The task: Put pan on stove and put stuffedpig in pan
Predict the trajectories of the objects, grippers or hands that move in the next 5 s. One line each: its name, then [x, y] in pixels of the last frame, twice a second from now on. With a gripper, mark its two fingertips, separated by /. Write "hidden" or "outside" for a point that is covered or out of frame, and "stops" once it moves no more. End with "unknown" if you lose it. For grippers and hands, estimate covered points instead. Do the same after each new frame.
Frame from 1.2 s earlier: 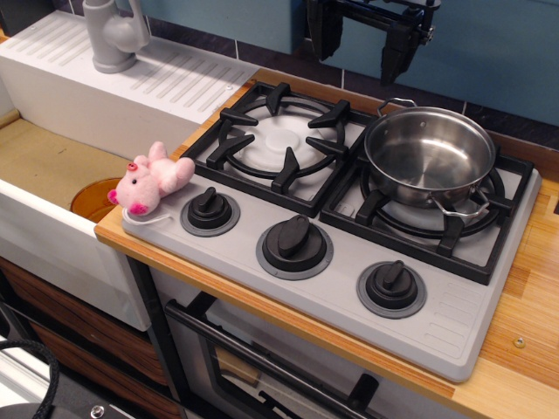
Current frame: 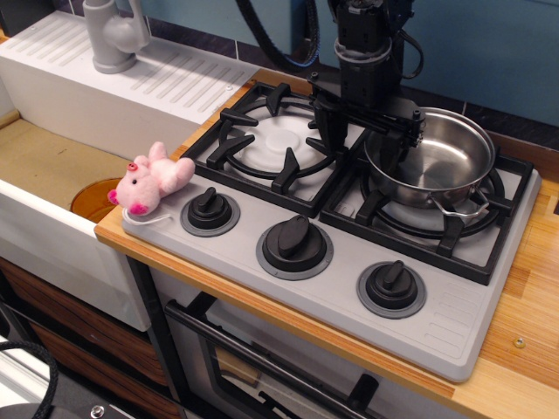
steel pan: [431, 158] [431, 161] [424, 161] [415, 132] [358, 96] [288, 64] [264, 85] [259, 99] stops
black robot gripper: [333, 150]/[388, 172] [355, 158]/[379, 167] [356, 149]/[373, 155] [350, 110]/[367, 116] [297, 77]/[313, 83] [232, 51]/[247, 57] [224, 50]/[252, 63] [225, 42]/[264, 62] [221, 20]/[264, 46] [220, 7]/[261, 36] [201, 14]/[243, 45]

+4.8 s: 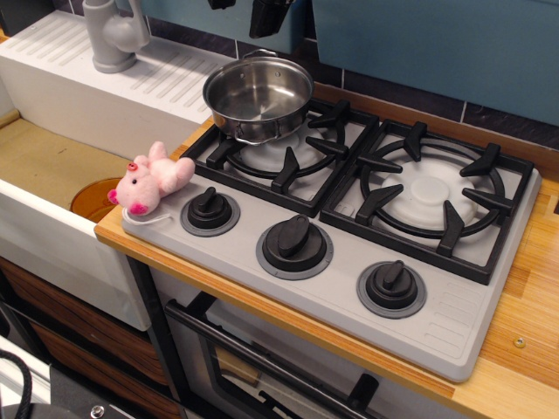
pink stuffed pig: [151, 180] [151, 180] [151, 180] [152, 180] [155, 181] [158, 181] [179, 138] [204, 84] [229, 30] [248, 63] [254, 94]
black robot gripper: [220, 8]/[261, 37] [177, 32]/[220, 65] [148, 85]/[191, 121] [128, 131]/[168, 169] [136, 150]/[172, 181] [145, 169]/[175, 193] [168, 132]/[195, 153] [195, 80]/[219, 100] [222, 29]/[244, 46] [227, 32]/[264, 58] [217, 24]/[266, 57]

